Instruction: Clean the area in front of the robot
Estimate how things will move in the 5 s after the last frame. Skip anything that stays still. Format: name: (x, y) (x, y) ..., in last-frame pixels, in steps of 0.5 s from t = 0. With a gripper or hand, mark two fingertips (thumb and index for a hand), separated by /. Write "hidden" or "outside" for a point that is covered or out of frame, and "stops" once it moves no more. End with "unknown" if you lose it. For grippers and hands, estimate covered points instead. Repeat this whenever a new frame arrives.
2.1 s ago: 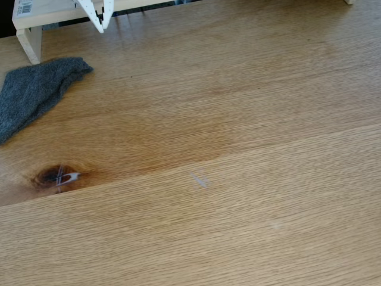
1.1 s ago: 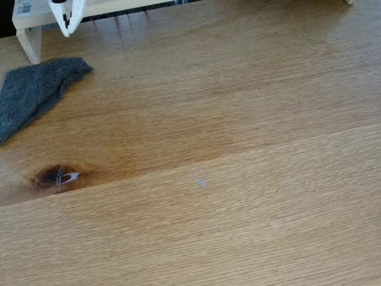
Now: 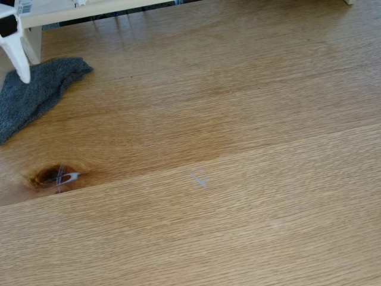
dark grey cloth: (37, 95) (30, 93) (22, 90) (48, 97) (124, 118) (200, 139) (198, 159) (172, 170) (251, 151) (200, 188) (180, 188)
white robot gripper: (0, 92)/(27, 82) (0, 93)/(19, 85) (1, 93)/(12, 89) (31, 101)/(38, 97) (107, 121)/(115, 114) (182, 141)/(193, 131) (181, 158)/(192, 147) (155, 167)/(164, 156) (234, 157)/(240, 144) (180, 191)/(192, 178) (160, 186)/(174, 174)

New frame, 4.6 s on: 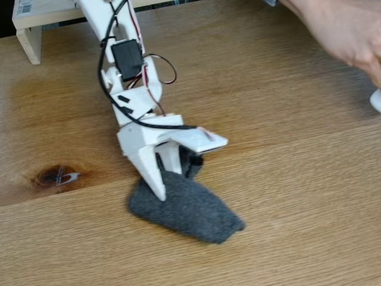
dark grey cloth: (183, 198) (179, 186) (144, 183) (53, 192) (65, 163) (78, 191) (59, 173) (33, 141) (8, 86) (15, 81) (18, 85)
white robot gripper: (163, 200)/(177, 187) (159, 182)/(173, 170) (123, 173)/(137, 163) (33, 181)/(46, 172) (52, 165)/(65, 156) (58, 181)/(70, 172) (39, 165)/(51, 157) (17, 140)/(28, 133) outside (0, 82)/(17, 72) (1, 49)/(7, 46)
human hand: (380, 63)/(380, 86) outside outside (320, 40)/(329, 62) (371, 0)/(376, 11) (320, 20)/(326, 43) outside outside outside outside outside

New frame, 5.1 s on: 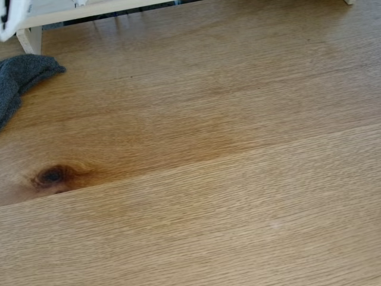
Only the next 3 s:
white robot gripper: (1, 41)/(5, 39) (36, 38)/(39, 36) (70, 36)/(74, 33) (98, 35)/(101, 31) stops

